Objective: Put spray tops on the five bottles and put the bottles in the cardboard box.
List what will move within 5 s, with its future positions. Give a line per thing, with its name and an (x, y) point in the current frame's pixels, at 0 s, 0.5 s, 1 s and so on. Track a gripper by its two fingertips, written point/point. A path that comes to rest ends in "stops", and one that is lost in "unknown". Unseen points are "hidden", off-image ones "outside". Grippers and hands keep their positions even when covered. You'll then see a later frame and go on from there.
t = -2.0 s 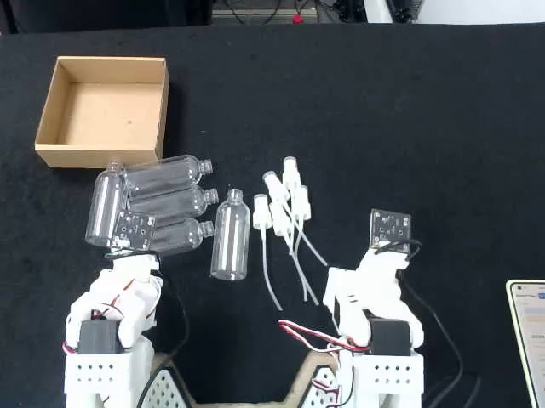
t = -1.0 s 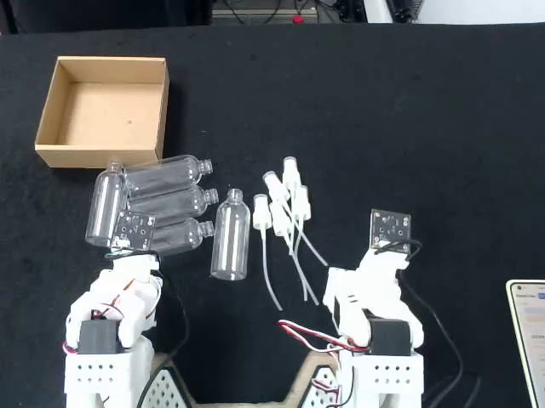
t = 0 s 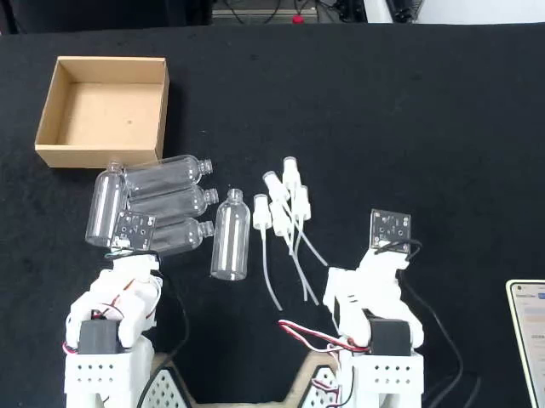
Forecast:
left gripper: (136, 274)/(143, 275) (136, 274)/(143, 275) (136, 274)/(143, 275) (131, 264)/(138, 265) (122, 204)/(133, 206) (181, 205)/(210, 214) (205, 220)/(249, 227) (213, 220)/(259, 226) (209, 217)/(256, 221) (205, 214)/(253, 217) (208, 220)/(254, 223)
right gripper: (342, 269)/(348, 268) (341, 258)/(347, 257) (339, 247)/(345, 246) (339, 229)/(345, 229) (342, 206)/(349, 203) (365, 182)/(372, 179) (349, 203)/(356, 201) (345, 207)/(352, 204) (340, 208)/(347, 205) (334, 210)/(341, 207) (334, 210)/(341, 207)

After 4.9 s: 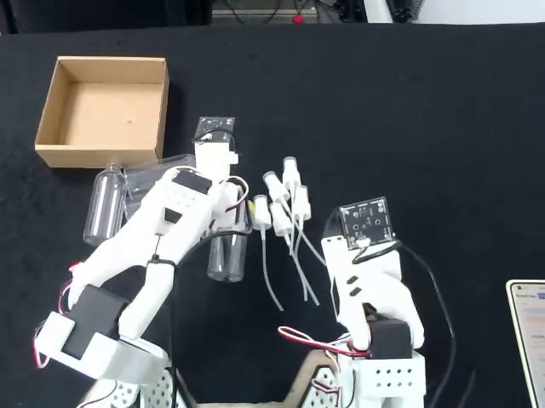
clear plastic bottle: (230, 238) (226, 244) (230, 233) (136, 209) (135, 212) (164, 223) (185, 234) (183, 233) (181, 232) (192, 233) (233, 209)
white spray top with tube: (301, 226) (301, 226) (301, 226) (301, 226) (301, 226) (301, 226) (302, 226) (303, 228) (315, 217) (363, 166) (344, 116)
left gripper: (209, 217)/(255, 221) (208, 232)/(252, 230) (217, 213)/(258, 216) (118, 186)/(164, 185) (115, 187)/(164, 186) (144, 194)/(194, 196) (167, 201)/(218, 206) (166, 200)/(217, 204) (165, 199)/(216, 203) (183, 199)/(231, 210) (222, 173)/(268, 189)
right gripper: (334, 210)/(341, 207) (334, 210)/(341, 207) (334, 210)/(341, 207) (329, 206)/(337, 204) (318, 202)/(331, 200) (306, 199)/(325, 196) (298, 201)/(322, 198) (296, 207)/(316, 205) (301, 196)/(319, 193) (352, 147)/(371, 145) (334, 76)/(360, 77)

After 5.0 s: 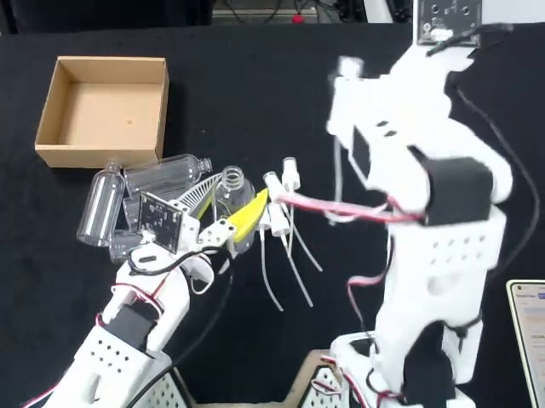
clear plastic bottle: (233, 209) (233, 215) (233, 218) (233, 218) (232, 218) (232, 220) (232, 221) (232, 221) (232, 220) (231, 218) (209, 208)
white spray top with tube: (344, 116) (263, 85) (232, 96) (236, 135) (238, 168) (238, 182) (237, 193) (236, 193) (233, 190) (229, 188) (203, 176)
left gripper: (222, 173)/(268, 189) (222, 180)/(268, 195) (223, 183)/(268, 198) (224, 183)/(269, 199) (225, 183)/(269, 200) (226, 184)/(269, 202) (225, 186)/(268, 204) (224, 186)/(268, 202) (222, 183)/(266, 199) (218, 180)/(264, 197) (192, 169)/(240, 181)
right gripper: (334, 76)/(360, 77) (246, 44)/(272, 38) (216, 58)/(241, 49) (224, 103)/(249, 95) (228, 141)/(253, 133) (229, 159)/(253, 149) (228, 176)/(253, 163) (227, 181)/(258, 166) (233, 170)/(264, 156) (244, 150)/(270, 140) (267, 155)/(290, 148)

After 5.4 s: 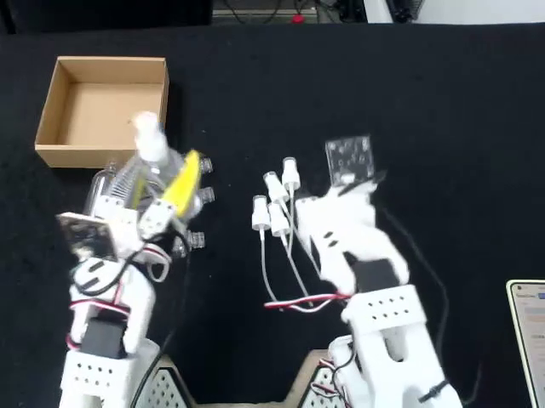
clear plastic bottle: (167, 190) (94, 118) (77, 84) (80, 81) (69, 76) (64, 81) (66, 87) (71, 98) (75, 109) stops
white spray top with tube: (157, 156) (75, 78) (63, 40) (69, 37) (57, 32) (51, 39) (50, 44) (58, 54) (66, 65) stops
left gripper: (146, 150)/(195, 151) (67, 86)/(118, 75) (53, 53)/(97, 42) (58, 49)/(98, 40) (45, 45)/(84, 34) (40, 49)/(76, 39) (35, 54)/(83, 44) (31, 56)/(86, 46) (28, 56)/(83, 46) (30, 70)/(86, 62) (39, 89)/(92, 83)

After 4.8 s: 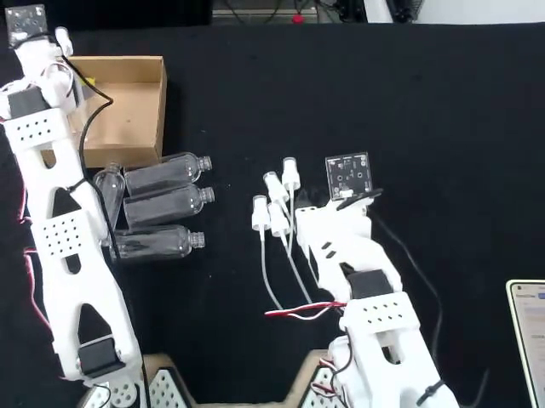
clear plastic bottle: (75, 109) (75, 109) (75, 109) (75, 109) (77, 111) (80, 117) (85, 125) stops
open cardboard box: (103, 111) (103, 111) (103, 111) (103, 111) (104, 112) (109, 113) (115, 114) stops
left gripper: (41, 92)/(95, 86) (36, 85)/(89, 80) (39, 82)/(81, 76) (43, 88)/(85, 82) (50, 92)/(91, 87) (51, 95)/(93, 90) (50, 94)/(97, 89) (41, 87)/(91, 80) outside (21, 51)/(68, 41) (29, 53)/(76, 44)

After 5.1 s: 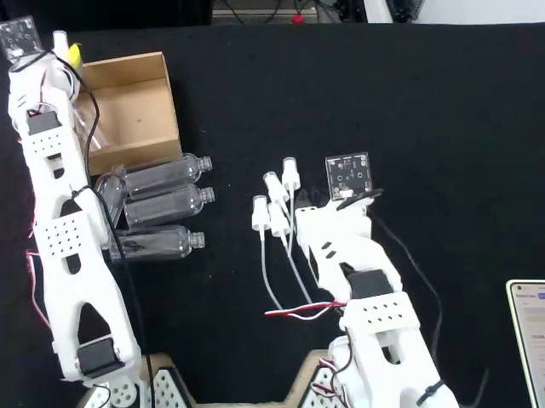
left gripper: (32, 54)/(77, 44) (35, 58)/(74, 53) (36, 59)/(62, 56) (35, 57)/(54, 53) (32, 55)/(53, 47) (24, 54)/(53, 46) (15, 48)/(53, 37) (18, 47)/(64, 35) (27, 53)/(69, 45) (37, 61)/(72, 57) (37, 61)/(58, 59)

